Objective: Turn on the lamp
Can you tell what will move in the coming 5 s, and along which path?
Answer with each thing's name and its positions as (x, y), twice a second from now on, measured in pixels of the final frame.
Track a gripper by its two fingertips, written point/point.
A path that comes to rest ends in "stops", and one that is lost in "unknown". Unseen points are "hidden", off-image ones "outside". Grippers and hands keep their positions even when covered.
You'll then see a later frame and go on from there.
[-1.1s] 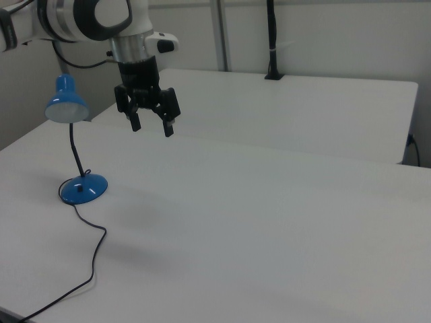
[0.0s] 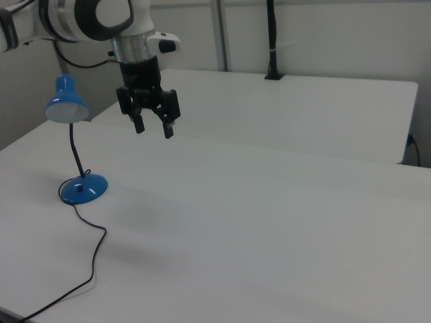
gripper: (169, 137)/(143, 132) (158, 139)/(155, 139) (157, 139)/(157, 139) (161, 144)/(160, 144) (133, 165)/(132, 165) (101, 174)/(101, 174) (89, 178)/(89, 178) (85, 181)/(85, 181) (81, 185)/(81, 185) stops

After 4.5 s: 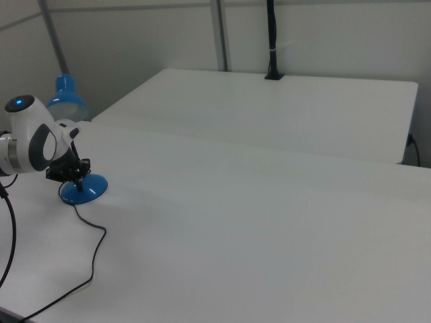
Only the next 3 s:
gripper: (81, 185)/(81, 185) (82, 184)/(81, 184) (82, 183)/(82, 183) (87, 185)/(87, 185) (114, 186)/(113, 186) (131, 150)/(130, 150) (135, 134)/(125, 133)

